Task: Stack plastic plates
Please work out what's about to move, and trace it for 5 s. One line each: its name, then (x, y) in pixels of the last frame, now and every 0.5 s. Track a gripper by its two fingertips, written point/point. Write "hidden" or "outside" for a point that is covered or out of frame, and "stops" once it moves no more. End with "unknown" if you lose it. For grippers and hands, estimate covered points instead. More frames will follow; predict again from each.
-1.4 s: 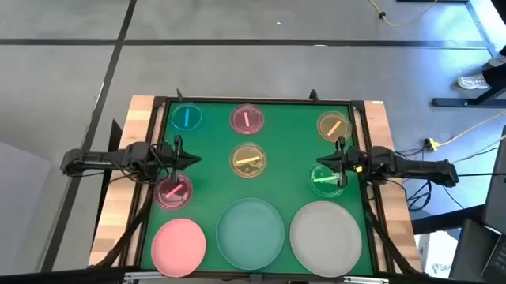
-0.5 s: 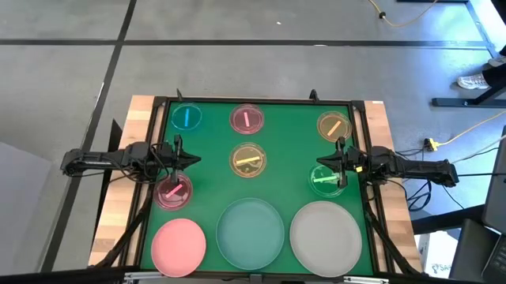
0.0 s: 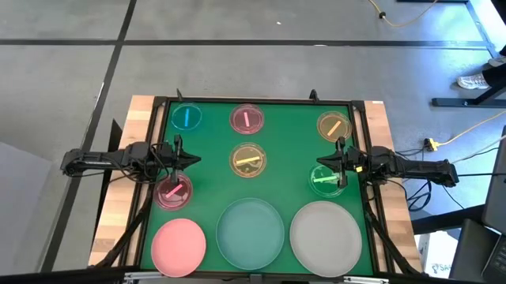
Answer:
teal plate: (250, 234) (250, 234) (250, 234) (250, 234) (250, 234) (250, 234) (250, 234) (250, 234) (250, 232) (259, 230) (279, 224)
robot's left gripper: (201, 159)/(201, 159) (198, 153)/(198, 153) (200, 155)/(200, 155) (220, 173)/(220, 173) (237, 177)/(236, 180) (247, 185)/(246, 195) (254, 192)/(252, 201) (253, 194)/(252, 202) (255, 198)/(255, 201) (264, 197)/(264, 197) (279, 186)/(279, 186)
robot's right gripper: (317, 160)/(317, 160) (317, 159)/(317, 159) (322, 154)/(322, 153) (317, 157)/(317, 157) (293, 188)/(293, 187) (284, 209)/(283, 209) stops

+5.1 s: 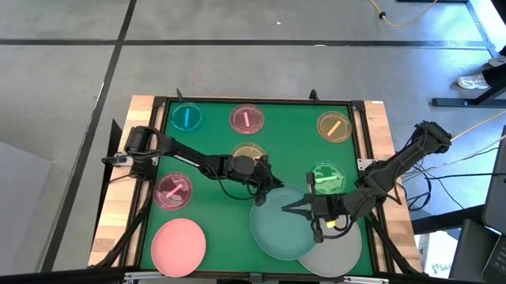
teal plate: (284, 222) (299, 230) (314, 237) (326, 238) stops
opaque pink plate: (179, 247) (179, 247) (179, 247) (179, 247) (179, 247) (179, 247) (182, 248) (204, 250) (244, 233) (279, 233) (301, 235)
robot's left gripper: (284, 186)/(284, 187) (311, 197)/(311, 198) (310, 202)/(309, 208) (284, 203)/(282, 210) (231, 215)/(228, 223) (199, 220)/(197, 228) (192, 223)/(191, 228) (209, 223)/(209, 223) (245, 202)/(245, 203) (276, 200)/(276, 200) (307, 209)/(307, 210)

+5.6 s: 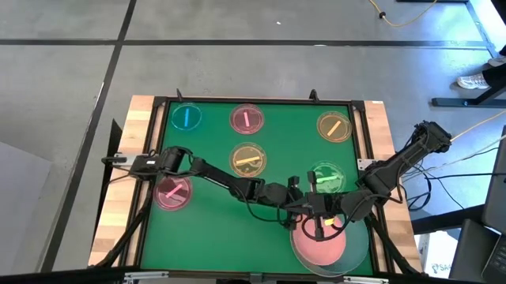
translucent green plate: (327, 179) (327, 179) (327, 179) (327, 179) (327, 179) (323, 172) (319, 164) (324, 185) (332, 213) (325, 231) (323, 236)
robot's left gripper: (314, 204)/(314, 208) (295, 209)/(294, 214) (250, 206)/(249, 211) (242, 200)/(242, 205) stops
robot's right gripper: (284, 208)/(284, 207) (287, 208)/(287, 207) (299, 197)/(299, 196) (300, 186)/(303, 180) (304, 186)/(307, 179) (311, 184)/(313, 180) (312, 179)/(312, 178) (311, 200)/(311, 200) (327, 252)/(327, 252) (321, 252)/(321, 248) (288, 212)/(289, 205)

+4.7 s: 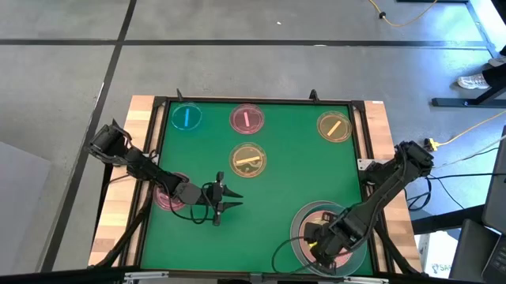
translucent orange plate: (248, 160) (248, 160) (248, 160) (248, 160) (248, 159) (247, 163) (247, 163) (250, 164) (262, 168) (291, 193) (319, 222)
robot's right gripper: (317, 251)/(318, 244) (279, 196)/(280, 189) (265, 181)/(267, 171) (255, 175)/(256, 167) (253, 176)/(254, 170) (250, 175)/(251, 168) (252, 181)/(252, 173) (253, 176)/(253, 175) (265, 180)/(265, 180) (298, 206)/(298, 206) (330, 240)/(330, 240)

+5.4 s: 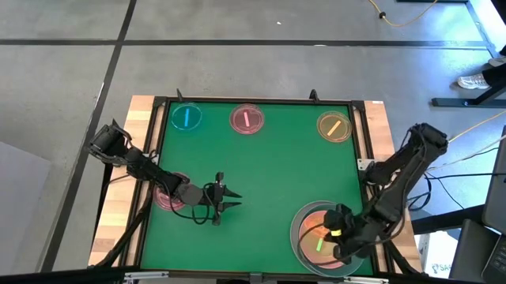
translucent orange plate: (323, 224) (322, 231) (324, 234) stops
translucent orange plate: (334, 127) (334, 127) (334, 127) (334, 127) (334, 127) (334, 127) (334, 126) (331, 135) (325, 161) (322, 192) (324, 221)
robot's right gripper: (325, 240)/(325, 240) (319, 247)/(319, 239) (310, 175)/(314, 166) (318, 153)/(324, 146) (320, 143)/(326, 138) (320, 137)/(326, 132) (322, 135)/(324, 134) (323, 136)/(323, 136) (321, 161)/(321, 161) (327, 198)/(327, 198) (332, 240)/(332, 239)

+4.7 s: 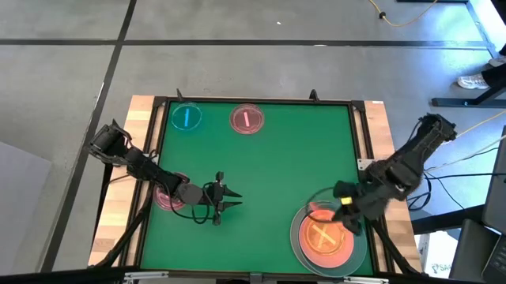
translucent orange plate: (325, 214) (323, 226) (320, 229) stops
translucent pink plate: (173, 191) (173, 191) (173, 191) (173, 191) (173, 191) (173, 191) (173, 191) (168, 192) (181, 189) (193, 187) (206, 185)
robot's left gripper: (242, 198)/(242, 203) (243, 198)/(242, 203) (242, 198)/(242, 203) (242, 199)/(242, 204) (227, 199)/(227, 204) (211, 199)/(211, 204) (188, 204)/(190, 208) (186, 200)/(188, 204) (183, 200)/(185, 204) (183, 200)/(184, 203) (203, 202)/(203, 202)
robot's right gripper: (333, 220)/(333, 220) (328, 242)/(328, 242) (319, 241)/(319, 241) (317, 250)/(317, 241) (290, 220)/(291, 211) (285, 210)/(286, 202) stops

